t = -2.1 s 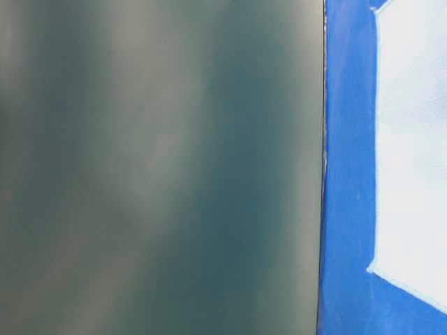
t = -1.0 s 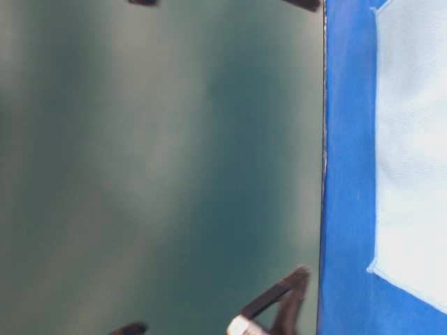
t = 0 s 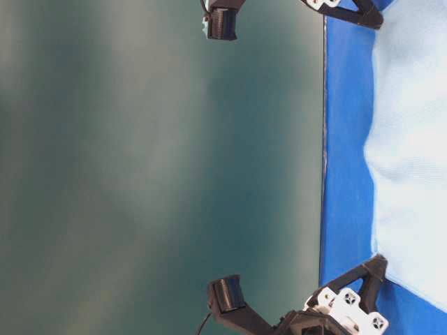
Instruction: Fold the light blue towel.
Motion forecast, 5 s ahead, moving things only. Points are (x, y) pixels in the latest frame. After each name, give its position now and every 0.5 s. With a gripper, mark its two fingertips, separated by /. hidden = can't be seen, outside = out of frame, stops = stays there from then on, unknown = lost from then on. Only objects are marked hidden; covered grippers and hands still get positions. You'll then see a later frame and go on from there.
light blue towel: (411, 149) (410, 150) (408, 151) (418, 152) (435, 153) (442, 154) (442, 154) (442, 148) (442, 140) (440, 145) (416, 158)
left gripper: (380, 255)/(386, 260) (378, 269)/(384, 274) (375, 282)/(382, 288) outside outside (440, 327)/(446, 332) (405, 297)/(428, 307) (401, 283)/(426, 295) (433, 289)/(446, 295) (435, 294)/(438, 298) (378, 295)/(383, 300)
right gripper: (377, 28)/(382, 22) (369, 17)/(374, 13) (362, 7)/(366, 4) outside outside outside outside outside outside outside outside

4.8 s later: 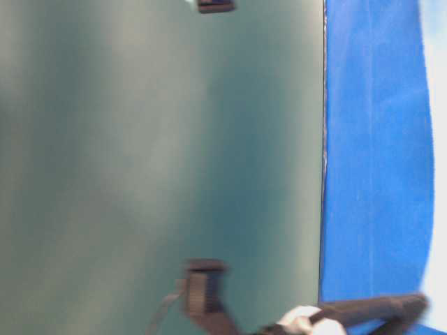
light blue towel: (437, 154) (386, 164) (371, 160) (356, 114) (340, 70) (336, 35) (353, 36) (389, 89) (399, 119) (404, 125) (407, 124)
left gripper: (421, 297)/(426, 301) (315, 292)/(320, 299) (283, 270)/(291, 282) (240, 136)/(250, 151) (234, 24)/(244, 36) outside outside (433, 41)/(439, 54) (446, 109)/(446, 128) (406, 151)/(418, 172) (310, 221)/(338, 238)
right gripper: outside outside (284, 1)/(288, 0) (263, 56)/(267, 52) (245, 104)/(249, 100) (246, 66)/(250, 62) (269, 57)/(273, 52) (301, 120)/(306, 115) (304, 145)/(309, 139) (301, 135)/(307, 128) (274, 93)/(279, 87)

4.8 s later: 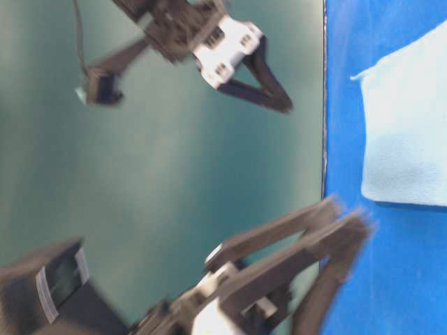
light blue towel: (407, 124) (407, 124) (407, 124) (407, 124) (407, 124) (407, 124) (406, 123) (397, 122) (377, 120) (361, 119) (398, 116)
left gripper: (337, 202)/(368, 222) (264, 255)/(284, 267) (191, 308)/(201, 311) (241, 230)/(250, 234) (345, 177)/(352, 181) (375, 176)/(381, 180) (370, 176)/(375, 180) (353, 174)/(358, 179) (314, 173)/(320, 177) (287, 175)/(293, 180) (371, 189)/(380, 196)
right gripper: (286, 112)/(292, 106) (253, 58)/(257, 54) (219, 3)/(223, 2) (249, 41)/(254, 36) (344, 77)/(350, 72) (373, 79)/(378, 73) (373, 81)/(378, 74) (356, 75)/(361, 70) (314, 69)/(319, 64) (284, 61)/(290, 55) (368, 41)/(374, 34)

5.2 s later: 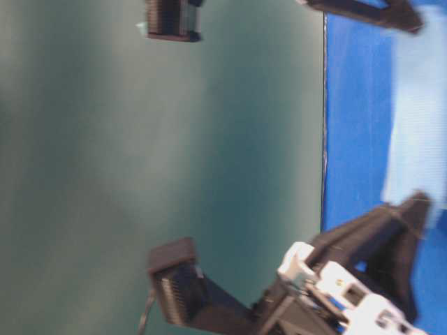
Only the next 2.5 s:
left gripper: (420, 193)/(429, 201) (438, 202)/(443, 211) (441, 207)/(446, 233) (304, 236)/(316, 267) outside outside
right gripper: (415, 33)/(422, 25) (437, 20)/(442, 14) (445, 21)/(446, 11) (325, 9)/(332, 3) outside outside

